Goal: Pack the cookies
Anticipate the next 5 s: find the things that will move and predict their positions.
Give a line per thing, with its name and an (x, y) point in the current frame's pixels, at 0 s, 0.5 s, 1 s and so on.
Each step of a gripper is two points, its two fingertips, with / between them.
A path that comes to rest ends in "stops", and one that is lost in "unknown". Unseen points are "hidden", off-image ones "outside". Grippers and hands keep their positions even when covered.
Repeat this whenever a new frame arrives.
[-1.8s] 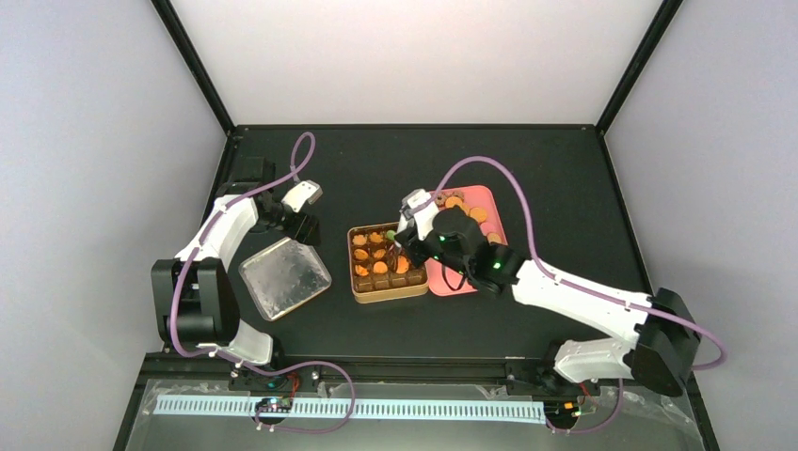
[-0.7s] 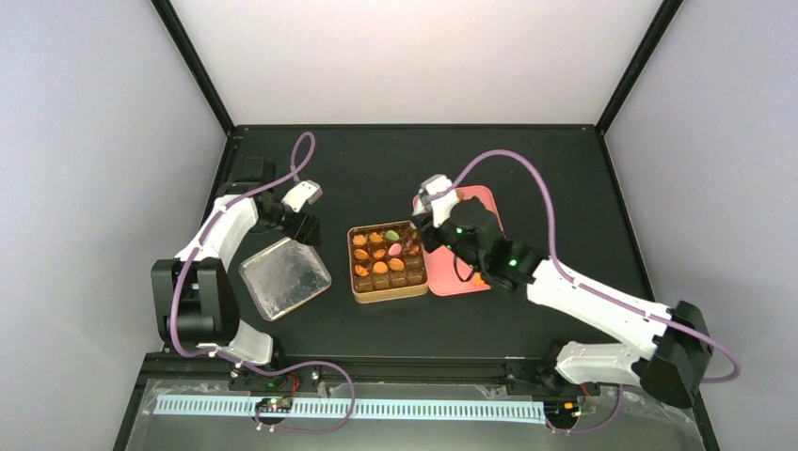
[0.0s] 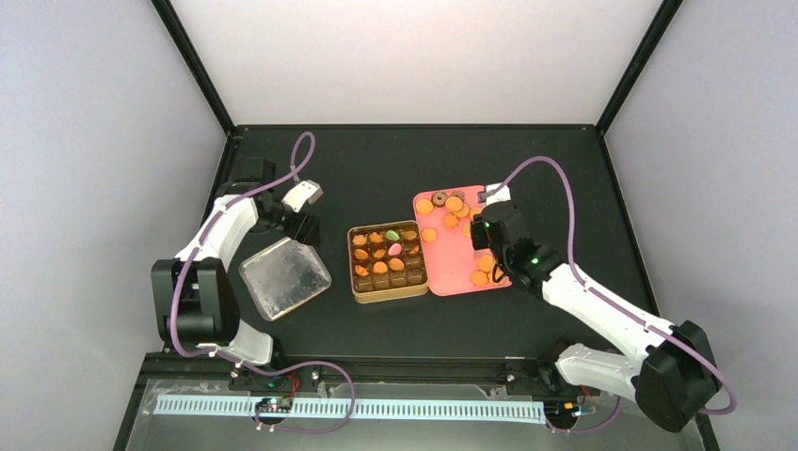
round orange cookie: (485, 263) (485, 263) (478, 255) (465, 251) (426, 261) (415, 265) stops
right gripper: (478, 259)/(493, 262) (478, 259)/(493, 262) (470, 252)/(486, 255) (456, 248)/(473, 251) (417, 257)/(434, 258) (407, 259)/(422, 260) stops

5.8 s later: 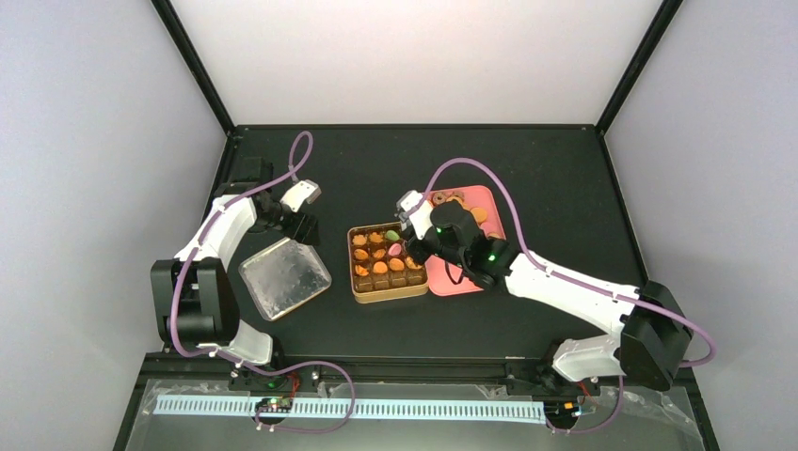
scalloped orange cookie: hidden (479, 278) (479, 278) (478, 270) (471, 266) (435, 254) (386, 264) (364, 274) (362, 272) (363, 275) (363, 282)
right gripper: (409, 259)/(420, 263) (429, 244)/(434, 247) (466, 269)/(486, 271) (468, 272)/(486, 273) (465, 267)/(477, 269) (430, 256)/(440, 256) (381, 264)/(391, 264) (358, 272)/(369, 271) stops

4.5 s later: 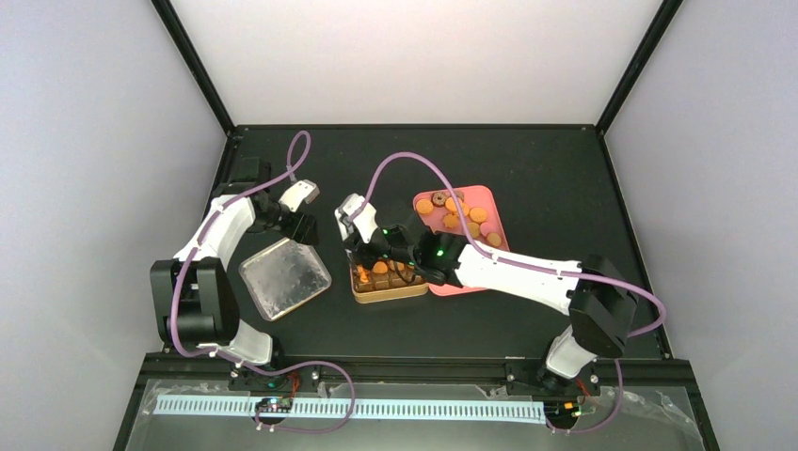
right gripper: (357, 275)/(368, 274) (356, 275)/(371, 275) (354, 275)/(372, 275) (353, 278)/(372, 279) (354, 279)/(373, 280) (365, 276)/(374, 276) (355, 285)/(372, 283) (355, 281)/(371, 280) (362, 275)/(373, 276) (392, 263)/(400, 263) (431, 252)/(441, 254)

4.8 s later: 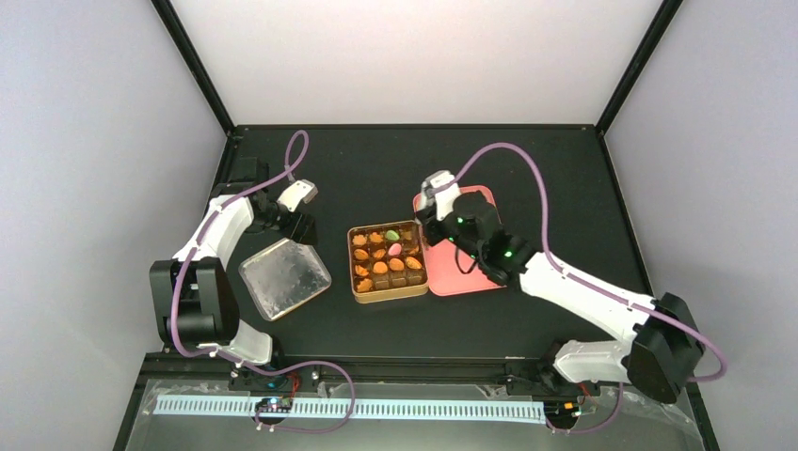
round orange cookie: hidden hidden (503, 278) (505, 276) (502, 274) (500, 270) (500, 267) (454, 260) (406, 268) (385, 275) (383, 277)
right gripper: (419, 249)/(428, 249) (448, 257)/(460, 261) (478, 265)/(492, 272) (482, 262)/(497, 268) (490, 264)/(505, 269) (494, 266)/(507, 269) (496, 266)/(505, 268) (448, 261)/(459, 260) (401, 269)/(411, 266) (380, 275)/(389, 272) (377, 276)/(388, 274)

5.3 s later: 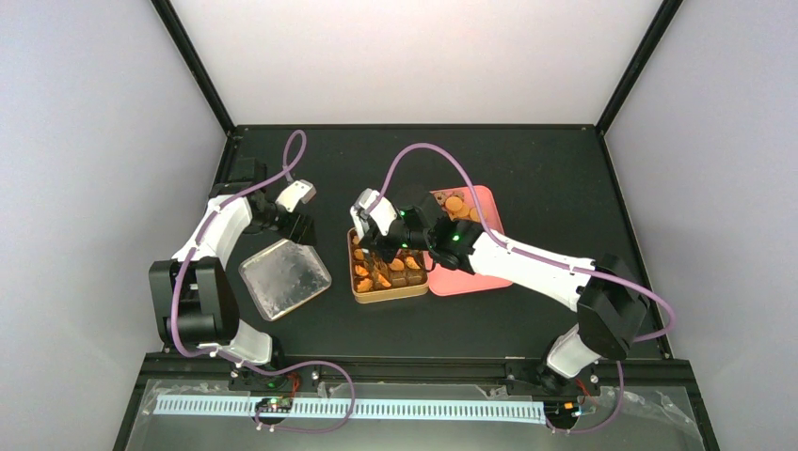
right gripper: (377, 278)/(388, 277) (376, 277)/(388, 275) (374, 279)/(387, 276) (376, 282)/(388, 278) (378, 285)/(387, 281) (376, 282)/(385, 280) (385, 263)/(395, 262) (426, 217)/(438, 217) (440, 206)/(459, 208) (443, 213)/(461, 215) (445, 221)/(460, 222)

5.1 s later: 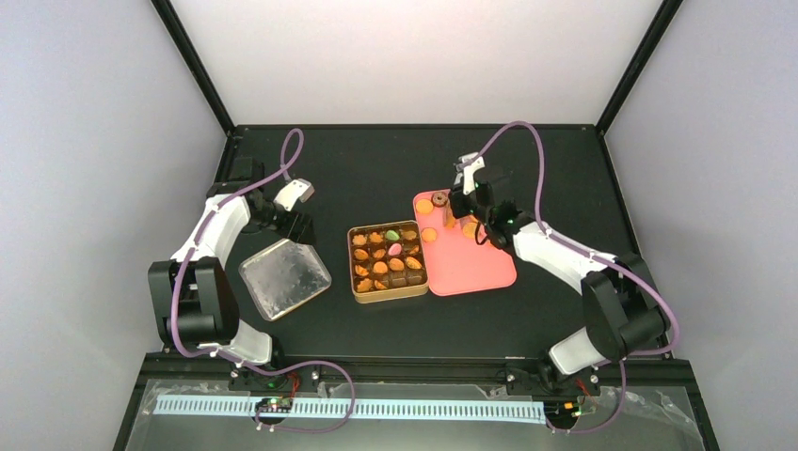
flower-shaped orange cookie: (450, 221) (452, 229) (448, 230) (422, 244) (399, 270) (398, 270) (399, 276) stops
right gripper: (445, 223)/(460, 224) (444, 226)/(461, 228) (439, 228)/(457, 229) (413, 242)/(431, 243) (390, 267)/(407, 268) (389, 268)/(407, 269) (389, 269)/(408, 270) (405, 253)/(421, 254) (422, 236)/(436, 236) (448, 228)/(461, 228) (475, 219)/(487, 221)

